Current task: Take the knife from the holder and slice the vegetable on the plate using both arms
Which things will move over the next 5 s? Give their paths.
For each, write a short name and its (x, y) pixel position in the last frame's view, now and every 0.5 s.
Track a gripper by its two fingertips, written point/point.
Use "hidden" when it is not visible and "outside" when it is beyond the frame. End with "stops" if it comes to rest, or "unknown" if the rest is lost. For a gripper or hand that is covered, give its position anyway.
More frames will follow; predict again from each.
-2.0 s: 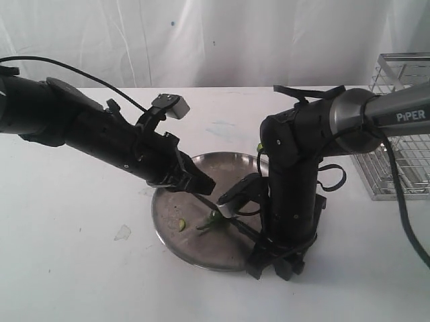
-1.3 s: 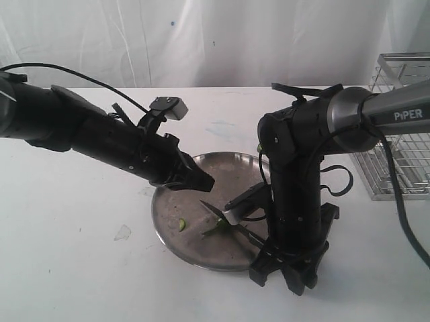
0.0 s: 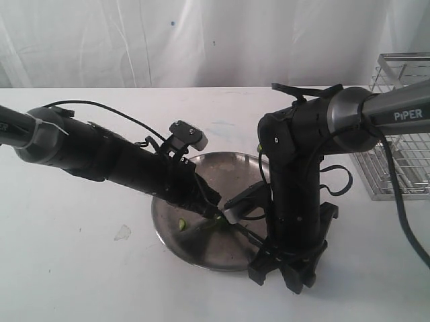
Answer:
black knife: (242, 230) (245, 231) (246, 231) (251, 223) (251, 223) (251, 223) (256, 223) (259, 224) (266, 233) (259, 224) (244, 220)
round steel plate: (227, 211) (227, 211) (227, 211) (227, 211) (227, 211) (227, 211) (228, 212) (228, 212) (233, 220) (234, 222) (219, 213)
green cucumber end with stem: (218, 223) (220, 223) (221, 223) (225, 213) (225, 212) (225, 212) (227, 212) (229, 212) (236, 219) (239, 217) (219, 211)
small cucumber sliver: (181, 225) (181, 225) (181, 225) (182, 225) (182, 225) (182, 225) (182, 225) (182, 226) (187, 234) (189, 236) (172, 225)
robot's left gripper: (220, 200)/(221, 200) (224, 207)/(226, 207) (221, 206)/(223, 207) (226, 184)/(228, 185) (223, 192)/(225, 193) (228, 192)/(229, 193) (231, 202)/(233, 202) (230, 207)/(231, 207) (236, 213)/(238, 213) (238, 170)/(240, 170) (209, 190)/(211, 191)
robot's right gripper: (294, 294)/(303, 286) (297, 291)/(304, 282) (303, 285)/(311, 276) (301, 280)/(309, 272) (301, 280)/(309, 272) (301, 280)/(309, 272) (303, 278)/(311, 269) (314, 270)/(323, 259) (332, 286)/(340, 274) (320, 282)/(328, 272) (276, 271)/(284, 263)

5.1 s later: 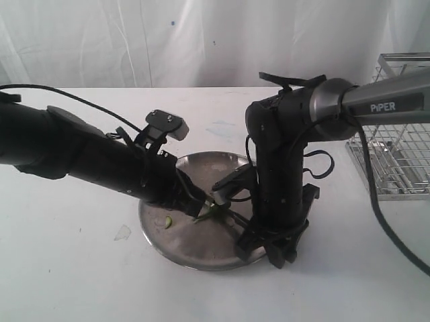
black knife: (241, 219) (243, 201) (234, 182) (259, 156) (259, 155) (259, 154) (258, 165) (255, 183) (252, 186) (257, 182) (260, 179)
green cucumber end with stem: (214, 210) (225, 197) (223, 197) (224, 196) (226, 195) (226, 192) stops
robot's left gripper: (206, 198)/(208, 199) (197, 207)/(200, 209) (194, 195)/(210, 215) (213, 178)/(230, 195) (215, 200)/(229, 222) (220, 169)/(238, 186) (219, 168)/(239, 181) (229, 157)/(231, 158) (226, 152)/(228, 153) (225, 160)/(227, 161) (223, 165)/(225, 166)
robot's right gripper: (276, 269)/(284, 262) (279, 248)/(288, 241) (257, 223)/(266, 217) (284, 200)/(293, 194) (282, 198)/(292, 194) (281, 198)/(291, 194) (281, 198)/(291, 194) (306, 200)/(308, 191) (298, 209)/(299, 200) (303, 203)/(305, 194) (298, 204)/(300, 196)

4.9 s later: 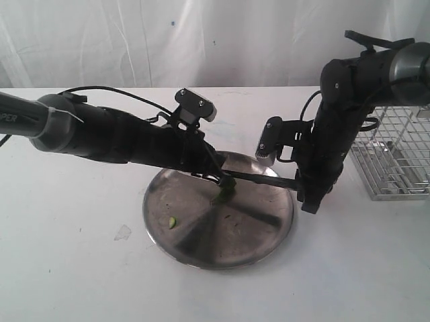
black knife: (261, 179) (255, 181) (252, 181) (252, 181) (252, 181) (252, 181) (256, 187) (258, 192) stops
green cucumber end with stem: (225, 191) (225, 190) (224, 189) (225, 189) (225, 188) (226, 188) (228, 188) (230, 188) (232, 184) stops
robot's left gripper: (224, 161)/(226, 162) (231, 144)/(233, 145) (232, 155)/(234, 155) (234, 161)/(235, 161) (235, 154)/(237, 154) (230, 162)/(232, 162) (231, 168)/(233, 169) (231, 170)/(233, 171) (235, 142)/(237, 143) (246, 175)/(248, 176) (257, 180)/(259, 181)
robot's right gripper: (300, 203)/(302, 194) (295, 207)/(298, 198) (295, 208)/(298, 200) (295, 208)/(298, 200) (294, 207)/(298, 199) (294, 206)/(298, 199) (295, 212)/(299, 205) (298, 228)/(303, 222) stops

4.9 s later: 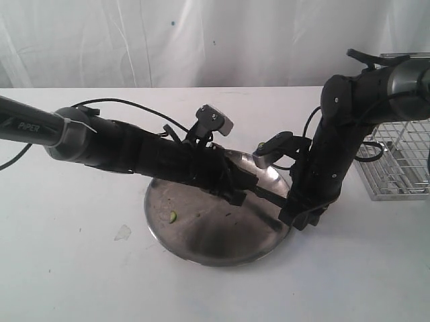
black knife: (257, 191) (257, 191) (257, 191) (258, 193) (259, 196) (260, 205) (260, 213) (259, 225) (272, 204) (272, 193) (249, 186)
round steel plate: (220, 207) (220, 206) (221, 205) (220, 207) (220, 209) (216, 217) (214, 224) stops
green cucumber end with stem: (232, 184) (232, 183) (232, 183) (231, 186) (230, 189) (230, 197) (229, 204) (226, 215) stops
small cucumber sliver: (173, 217) (173, 216) (173, 215) (173, 216) (173, 218) (168, 225) (164, 231) stops
robot's left gripper: (258, 182)/(259, 183) (259, 180)/(261, 181) (261, 182)/(262, 182) (263, 172)/(265, 173) (263, 184)/(265, 185) (253, 205)/(255, 205) (252, 210)/(254, 210) (246, 222)/(248, 222) (228, 197)/(230, 197) (224, 182)/(226, 182) (188, 182)/(190, 183)
robot's right gripper: (296, 231)/(302, 225) (296, 231)/(302, 225) (295, 231)/(301, 225) (295, 230)/(301, 224) (299, 235)/(305, 229) (302, 245)/(308, 238) (304, 250)/(312, 243) (307, 268)/(315, 260) (314, 256)/(321, 251) (312, 252)/(320, 248) (276, 240)/(284, 238)

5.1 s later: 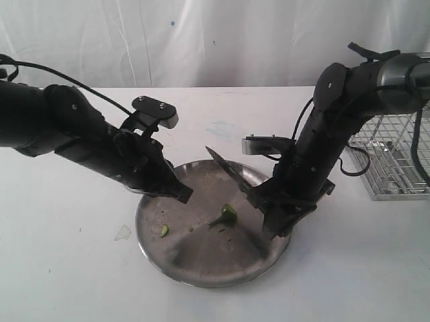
black knife: (244, 184) (240, 219) stops
robot's left gripper: (181, 187)/(183, 187) (145, 177)/(147, 178) outside outside outside outside outside outside outside outside outside
robot's right gripper: (265, 238)/(274, 236) (258, 240)/(271, 237) (339, 110)/(339, 109) outside outside outside outside stops

